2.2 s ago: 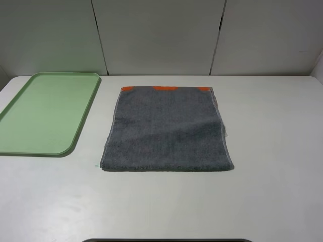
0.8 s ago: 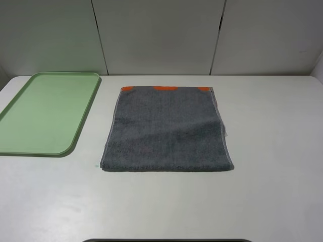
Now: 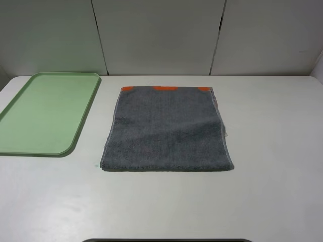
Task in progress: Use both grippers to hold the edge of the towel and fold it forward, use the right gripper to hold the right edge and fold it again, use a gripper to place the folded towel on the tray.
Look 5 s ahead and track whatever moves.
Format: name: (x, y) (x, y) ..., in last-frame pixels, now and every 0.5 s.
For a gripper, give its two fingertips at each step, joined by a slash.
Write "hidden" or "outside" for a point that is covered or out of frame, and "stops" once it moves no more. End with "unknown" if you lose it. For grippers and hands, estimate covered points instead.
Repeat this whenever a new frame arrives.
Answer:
left gripper: outside outside outside (3, 196)/(0, 130) (12, 188)/(4, 123) (24, 178)/(10, 114) (58, 172)/(48, 113) (84, 170)/(80, 114) (104, 169)/(107, 116) (115, 169)/(122, 118) (113, 169)/(120, 119)
right gripper: outside outside outside (299, 161)/(322, 122) (281, 157)/(304, 118) (259, 156)/(273, 117) (255, 153)/(267, 114) (254, 151)/(266, 113) (253, 151)/(266, 113) (247, 152)/(259, 113) (235, 155)/(245, 115)

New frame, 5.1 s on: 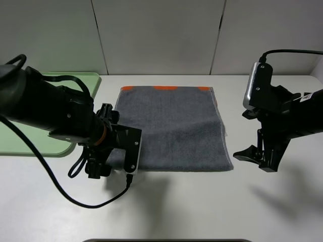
left gripper: (113, 169)/(120, 119) (114, 168)/(120, 119) (116, 167)/(122, 119) (116, 167)/(122, 119) (116, 167)/(122, 119) (116, 167)/(122, 119) (117, 168)/(121, 120) (113, 173)/(120, 127) (110, 170)/(117, 137) (110, 164)/(114, 146) (110, 158)/(112, 154)
right gripper: (233, 155)/(242, 115) (229, 162)/(239, 124) (226, 166)/(235, 130) (216, 163)/(224, 126) (210, 167)/(219, 132) (211, 176)/(219, 141) (211, 178)/(219, 143) (212, 176)/(218, 148) (213, 172)/(217, 154) (214, 168)/(217, 158) (215, 164)/(216, 160)

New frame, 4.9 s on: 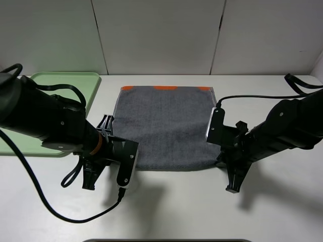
grey towel with orange pattern: (166, 129) (165, 126) (163, 122) (162, 122) (163, 127) (162, 127) (161, 126) (162, 124) (164, 120) (164, 121) (165, 124)
left gripper: (111, 159)/(113, 154) (107, 154)/(109, 150) (100, 144)/(101, 140) (93, 137)/(94, 133) (92, 138)/(92, 134) (96, 124)/(96, 120) (101, 108)/(102, 105) (108, 100)/(109, 97) (112, 96)/(113, 93) (115, 101)/(114, 94) (118, 107)/(114, 91)
right gripper: (215, 164)/(217, 161) (213, 159)/(215, 155) (215, 149)/(217, 145) (223, 143)/(225, 138) (235, 144)/(237, 140) (230, 131)/(231, 127) (220, 115)/(222, 111) (211, 103)/(213, 99) (209, 97)/(211, 94) (206, 99)/(209, 93) (200, 103)/(207, 91)

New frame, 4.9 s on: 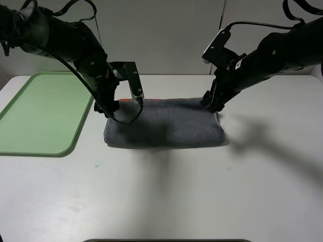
left gripper: (118, 107)/(114, 91) (120, 107)/(116, 90) (121, 107)/(117, 89) (121, 103)/(113, 88) (121, 98)/(109, 86) (121, 93)/(105, 84) (121, 92)/(103, 84) (121, 92)/(103, 84) (121, 92)/(103, 84) (121, 92)/(103, 84) (122, 93)/(99, 83)
right gripper: (201, 103)/(207, 91) (199, 101)/(206, 90) (197, 100)/(205, 90) (215, 100)/(220, 89) (239, 99)/(240, 88) (262, 98)/(260, 87) (312, 135)/(311, 121) outside outside outside outside

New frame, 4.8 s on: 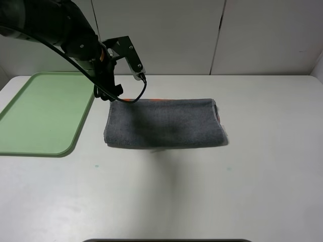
grey towel with orange pattern: (165, 124) (165, 124) (165, 124) (165, 124) (165, 124) (165, 123) (166, 122) (166, 122) (153, 116) (140, 111) (138, 109)
left gripper: (121, 92)/(103, 84) (122, 95)/(94, 83) (124, 99)/(87, 84) (130, 117)/(96, 108) (132, 126)/(101, 119) (133, 126)/(104, 120) (128, 120)/(121, 119) (127, 119)/(122, 119) (119, 105)/(114, 104) (110, 90)/(106, 89) (117, 85)/(113, 84)

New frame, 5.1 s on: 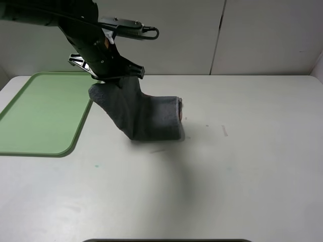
grey towel with orange pattern: (140, 109) (150, 119) (153, 120) (158, 119) (162, 118) (163, 117) (163, 117) (163, 117) (164, 117) stops
left gripper: (120, 86)/(116, 85) (146, 106)/(142, 105) (161, 114)/(156, 113) (169, 110)/(151, 105) (177, 106)/(147, 97) (165, 98)/(129, 90) (145, 110)/(110, 104) (145, 116)/(114, 113) (149, 118)/(119, 116) (153, 119)/(127, 119) (152, 119)/(139, 121)

